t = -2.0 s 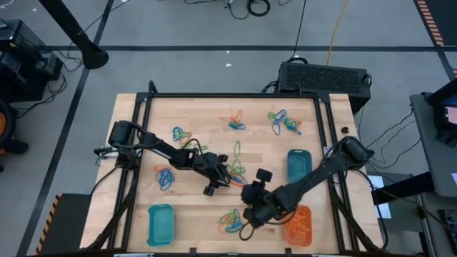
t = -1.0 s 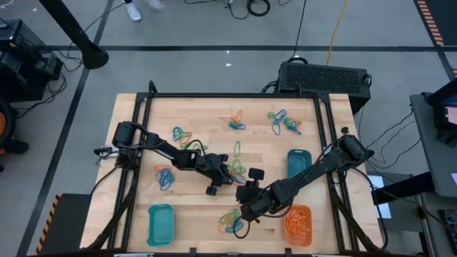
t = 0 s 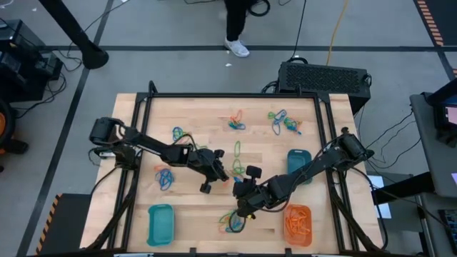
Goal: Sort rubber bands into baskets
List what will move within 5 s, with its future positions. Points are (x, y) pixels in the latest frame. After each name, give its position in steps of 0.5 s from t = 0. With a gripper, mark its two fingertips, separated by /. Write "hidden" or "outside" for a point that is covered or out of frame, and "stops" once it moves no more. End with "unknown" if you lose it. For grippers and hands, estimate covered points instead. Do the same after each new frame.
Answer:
green rubber band: (229, 176) (227, 174) (226, 172) (224, 170) (225, 168) (225, 168) (224, 171) (223, 175) (221, 178) stops
robot's left gripper: (228, 179)/(228, 179) (227, 179)/(227, 179) (228, 176)/(228, 176) (227, 173)/(227, 173) (228, 172)/(228, 172) (228, 173)/(228, 173) (227, 174)/(227, 174) (227, 173)/(227, 177) (229, 171)/(226, 180) (223, 163)/(221, 172) (212, 158)/(211, 167)
robot's right gripper: (236, 191)/(237, 186) (228, 189)/(230, 184) (229, 181)/(231, 177) (229, 184)/(231, 180) (227, 179)/(229, 176) (228, 177)/(231, 174) (230, 175)/(230, 175) (233, 180)/(233, 180) (243, 188)/(243, 188) (274, 226)/(274, 226) (298, 231)/(298, 231)

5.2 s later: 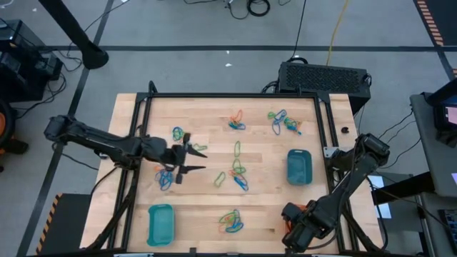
robot's right gripper: (299, 230)/(299, 230) (303, 227)/(303, 227) (302, 224)/(302, 224) (301, 225)/(304, 222) (294, 230)/(299, 224) (262, 231)/(264, 224) (228, 230)/(227, 222) (220, 242)/(217, 235) (222, 237)/(221, 231) (223, 237)/(221, 230) (219, 235)/(219, 228)

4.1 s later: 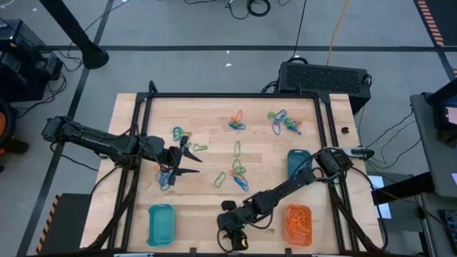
robot's right gripper: (223, 237)/(221, 231) (223, 237)/(221, 231) (220, 236)/(219, 229) (219, 236)/(219, 229) (222, 236)/(222, 230) (221, 231)/(221, 231) (211, 227)/(211, 227) (223, 226)/(224, 225) (221, 232)/(223, 224) (216, 246)/(215, 237) (217, 244)/(215, 238)

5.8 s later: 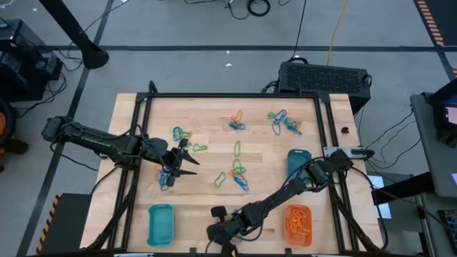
robot's left gripper: (199, 165)/(197, 174) (196, 173)/(192, 182) (193, 179)/(189, 188) (193, 179)/(189, 188) (193, 179)/(189, 188) (193, 179)/(189, 188) (193, 179)/(189, 188) (195, 176)/(191, 185) (200, 157)/(198, 167) stops
robot's right gripper: (211, 237)/(211, 237) (221, 228)/(221, 228) (275, 223)/(275, 223) (294, 233)/(294, 233) (298, 225)/(298, 225) (297, 226)/(297, 225) (296, 227)/(297, 223) (282, 207)/(284, 204) (285, 143)/(286, 143) (295, 126)/(296, 126) (297, 124)/(298, 124)

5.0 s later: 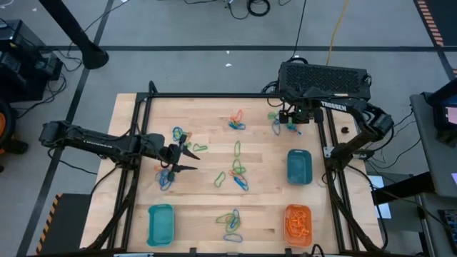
blue rubber band: (293, 129) (293, 129) (293, 129) (293, 129) (293, 129) (288, 125) (284, 124) stops
robot's left gripper: (200, 160)/(197, 169) (201, 161)/(199, 170) (201, 161)/(199, 170) (202, 161)/(199, 170) (202, 161)/(199, 170) (202, 161)/(199, 170) (201, 161)/(198, 170) (201, 161)/(199, 170) (201, 161)/(198, 170) (201, 161)/(198, 170) (200, 147)/(201, 156)
robot's right gripper: (297, 124)/(298, 124) (296, 120)/(299, 120) (294, 123)/(299, 124) (295, 124)/(299, 125) (298, 124)/(298, 124) (294, 116)/(294, 116) (292, 119)/(295, 119) (289, 119)/(295, 119) (289, 124)/(294, 123) (291, 124)/(293, 124) (294, 120)/(295, 120)

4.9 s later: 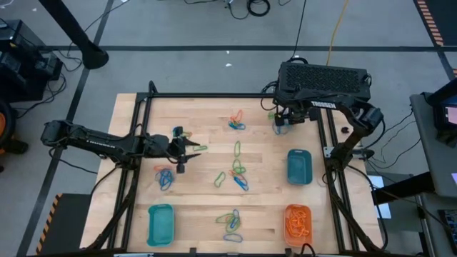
blue rubber band: (284, 127) (283, 124) (282, 127) (282, 133) (283, 141) (283, 146) stops
robot's right gripper: (295, 123)/(295, 123) (294, 113)/(294, 113) (295, 113)/(295, 113) (285, 128)/(289, 127) (267, 132)/(273, 130) (265, 140)/(271, 137) (268, 136)/(268, 136) (263, 140)/(263, 140) (266, 182)/(266, 182) (291, 224)/(291, 224) (299, 220)/(300, 220)

